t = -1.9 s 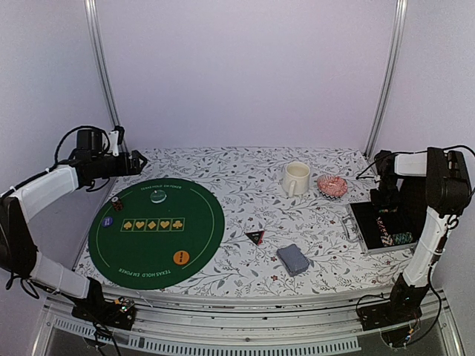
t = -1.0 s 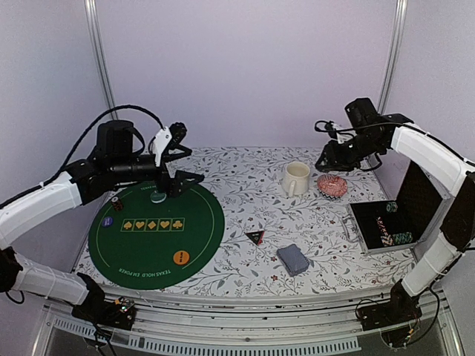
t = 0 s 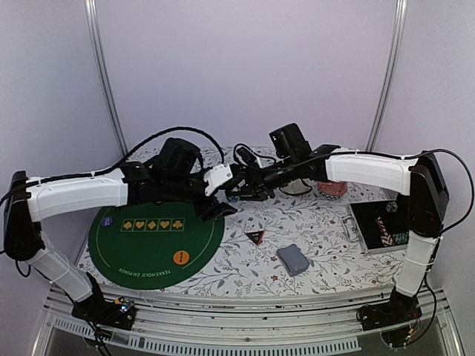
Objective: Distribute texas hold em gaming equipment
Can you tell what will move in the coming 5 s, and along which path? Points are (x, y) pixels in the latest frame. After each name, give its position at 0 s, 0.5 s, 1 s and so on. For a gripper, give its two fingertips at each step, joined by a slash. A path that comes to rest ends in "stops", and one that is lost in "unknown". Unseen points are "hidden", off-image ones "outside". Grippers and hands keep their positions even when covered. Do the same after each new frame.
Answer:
stack of green poker chips: (233, 197) (233, 197) (233, 197) (227, 210) (222, 214) (212, 220) (202, 227) (200, 230) (199, 233) stops
robot's left gripper: (229, 189)/(236, 212) (230, 189)/(237, 205) (231, 191)/(236, 202) (226, 205)/(231, 215) (221, 212)/(226, 222) (205, 228)/(212, 236) (197, 230)/(205, 237) (196, 235)/(204, 239) (193, 234)/(207, 241) (188, 229)/(208, 240) (192, 215)/(212, 227)
robot's right gripper: (227, 194)/(233, 198) (225, 194)/(231, 199) (225, 194)/(231, 198) (222, 206)/(228, 211) (222, 206)/(230, 212) (222, 221)/(225, 223) (226, 227)/(229, 229) (234, 208)/(240, 209) (247, 234)/(259, 231) (246, 252)/(264, 247) (253, 258)/(267, 252)

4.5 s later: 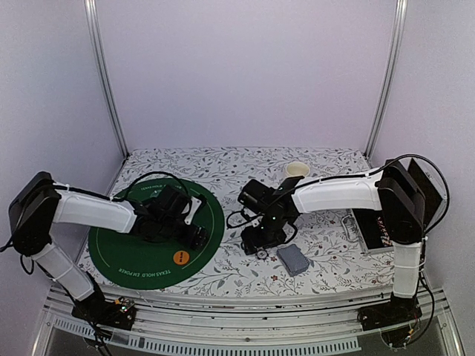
striped poker chip: (262, 254) (262, 254) (245, 263) stops
robot's left gripper: (189, 227)/(208, 239) (192, 215)/(212, 227) (194, 212)/(214, 225) (188, 199)/(208, 210) (141, 184)/(163, 184) (117, 190)/(141, 183) (123, 186)/(145, 180) (146, 185)/(164, 183) (159, 183)/(177, 184) (159, 175)/(179, 175) (165, 176)/(185, 179)
robot's right gripper: (246, 254)/(264, 248) (254, 258)/(266, 253) (238, 266)/(251, 261) (250, 226)/(267, 223) (287, 216)/(304, 213) (288, 213)/(306, 208) (284, 203)/(310, 199) (282, 215)/(311, 215) (291, 259)/(320, 252) (284, 270)/(311, 260) (278, 262)/(306, 251)

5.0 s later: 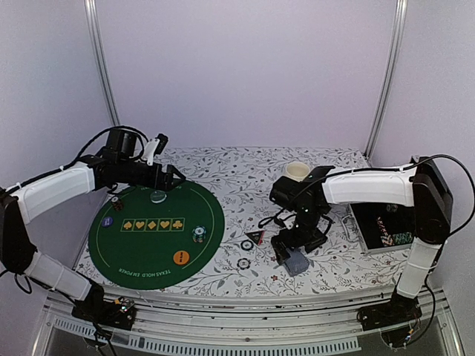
blue-backed card deck: (293, 260) (293, 260) (295, 259) (295, 259) (294, 258) (292, 256) (260, 230) (232, 207) (230, 205) stops
robot's left gripper: (166, 176)/(185, 180) (166, 176)/(185, 180) (166, 176)/(185, 180) (165, 176)/(185, 181) (165, 176)/(185, 181) (165, 176)/(185, 181) (181, 182)/(197, 186) (208, 201)/(220, 201) (206, 197)/(216, 197) (205, 193)/(214, 193) (213, 197)/(222, 197)
robot's right gripper: (279, 263)/(307, 252) (284, 275)/(311, 263) (291, 272)/(310, 263) (290, 272)/(309, 262) (289, 272)/(308, 260) (289, 268)/(304, 258) (270, 247)/(281, 235) (239, 221)/(247, 206) (239, 221)/(246, 207) (237, 220)/(244, 206) (236, 218)/(243, 204)

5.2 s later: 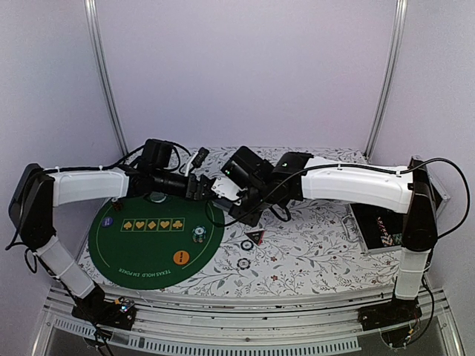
blue-backed card deck: (227, 203) (228, 205) (228, 205) (228, 205) (228, 205) (228, 205) (228, 206) (230, 207) (232, 209) (235, 209) (239, 208)
blue-backed playing card: hidden hidden hidden hidden hidden (224, 202) (217, 201) (197, 194) (177, 186) (162, 192) (154, 214)
robot's left gripper: (215, 195)/(224, 194) (215, 195)/(221, 196) (212, 194)/(221, 196) (215, 193)/(219, 195) (214, 194)/(217, 195) (216, 195)/(216, 195) (211, 188)/(211, 188) (200, 179)/(200, 179) (179, 168)/(179, 168) (152, 187)/(152, 187) (149, 212)/(149, 212)
robot's right gripper: (236, 217)/(242, 203) (237, 218)/(244, 204) (237, 218)/(244, 204) (237, 217)/(244, 203) (237, 217)/(244, 203) (238, 217)/(245, 203) (239, 218)/(245, 204) (241, 219)/(248, 205) (242, 218)/(248, 205) (246, 220)/(252, 206) (248, 218)/(255, 205)

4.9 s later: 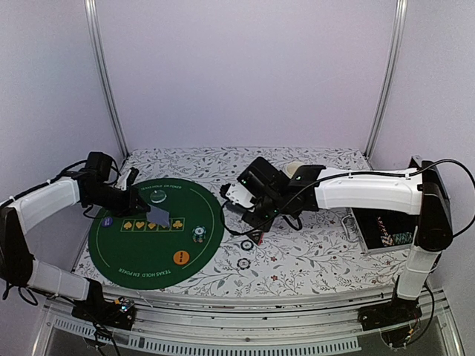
blue-backed card deck: (239, 208) (241, 210) (249, 208) (254, 207) (256, 203) (256, 200) (257, 197) (256, 197) stops
blue-backed playing card: (158, 216) (141, 210) (122, 223) (108, 227) (102, 213) (107, 218) (113, 223) (140, 218) (167, 243) (176, 240) (190, 229)
robot's left gripper: (149, 209)/(149, 209) (137, 204)/(137, 204) (112, 219)/(112, 219) (99, 225)/(99, 225) (97, 206)/(97, 206) (103, 212)/(103, 212) (101, 216)/(101, 216) (137, 208)/(137, 208) (162, 235)/(162, 235) (170, 229)/(170, 229) (188, 189)/(188, 189)
robot's right gripper: (248, 219)/(255, 206) (249, 220)/(256, 206) (256, 219)/(263, 205) (260, 218)/(267, 205) (259, 214)/(266, 200) (259, 211)/(266, 198) (260, 209)/(266, 195) stops

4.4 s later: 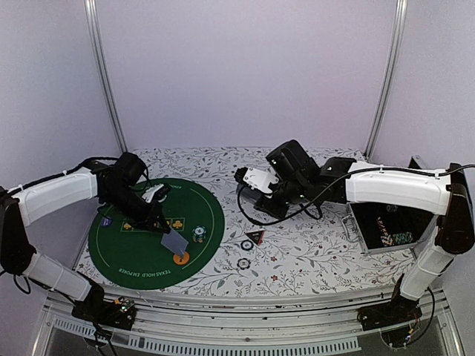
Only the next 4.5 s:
blue-backed playing card: (174, 242) (188, 231) (201, 220) (207, 215) stops
robot's left gripper: (169, 231)/(169, 231) (185, 188)/(185, 188) (194, 207)/(199, 204) (197, 177)/(215, 171) (227, 180)/(238, 175) (229, 179)/(236, 176) (233, 183)/(242, 181) (236, 181)/(241, 180) (228, 179)/(236, 179) (232, 181)/(234, 181)

